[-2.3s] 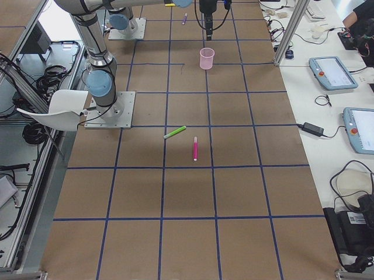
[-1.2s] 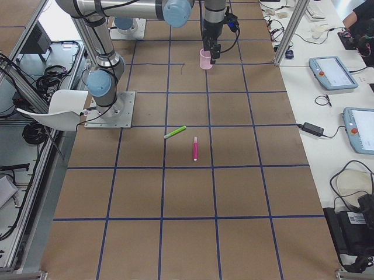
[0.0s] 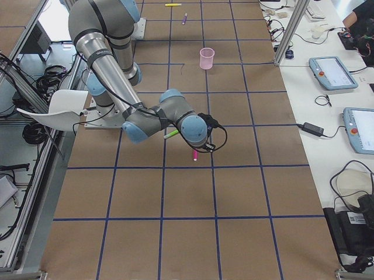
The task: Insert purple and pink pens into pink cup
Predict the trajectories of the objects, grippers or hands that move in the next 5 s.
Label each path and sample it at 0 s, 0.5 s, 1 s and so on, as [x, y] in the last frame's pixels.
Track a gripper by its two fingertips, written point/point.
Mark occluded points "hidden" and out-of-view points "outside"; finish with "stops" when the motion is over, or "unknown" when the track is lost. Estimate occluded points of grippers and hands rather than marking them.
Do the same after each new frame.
pink pen: [195, 148] hidden hidden hidden hidden hidden hidden hidden [206, 100] [210, 80] [213, 59]
robot's left gripper: outside outside/[176, 1] [184, 0]/[175, 5] [183, 7]/[173, 9] [185, 11]/[173, 12] [186, 16]/[175, 15] [186, 17]/[175, 16] [188, 19]/[177, 19] [186, 20]/[175, 19] stops
robot's right gripper: [193, 139]/[208, 148] [194, 144]/[208, 147] [192, 147]/[205, 149] [189, 153]/[202, 153] [189, 154]/[200, 154] [191, 154]/[197, 154] [191, 154]/[194, 154] [195, 141]/[199, 142] [204, 101]/[208, 102] [205, 71]/[209, 71] [208, 56]/[211, 57]

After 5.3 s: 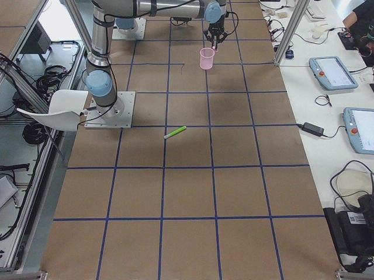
pink pen: [216, 44] [212, 48] [208, 51] [205, 54] stops
robot's left gripper: [185, 22]/[177, 22] [185, 22]/[177, 22] [185, 22]/[177, 22] [185, 22]/[178, 21] [185, 21]/[177, 21] [183, 22]/[178, 22] [182, 22]/[180, 22] [188, 16]/[186, 16] [196, 11]/[194, 11] [206, 8]/[204, 8] [211, 12]/[209, 12]
robot's right gripper: [213, 49]/[215, 49] [206, 47]/[209, 47] [204, 48]/[209, 49] [201, 43]/[216, 46] [209, 38]/[224, 43] [208, 36]/[218, 45] [209, 32]/[210, 43] [213, 32]/[213, 43] stops

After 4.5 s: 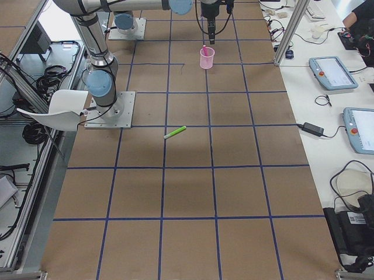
purple pen: hidden hidden hidden hidden [212, 47] [211, 51] [208, 55] [206, 58] stops
robot's left gripper: [206, 8]/[204, 8] [211, 12]/[209, 12] [213, 26]/[211, 26] [214, 32]/[212, 33] [215, 37]/[212, 37] [215, 39]/[211, 39] [221, 33]/[208, 34] [230, 9]/[218, 10] outside outside outside

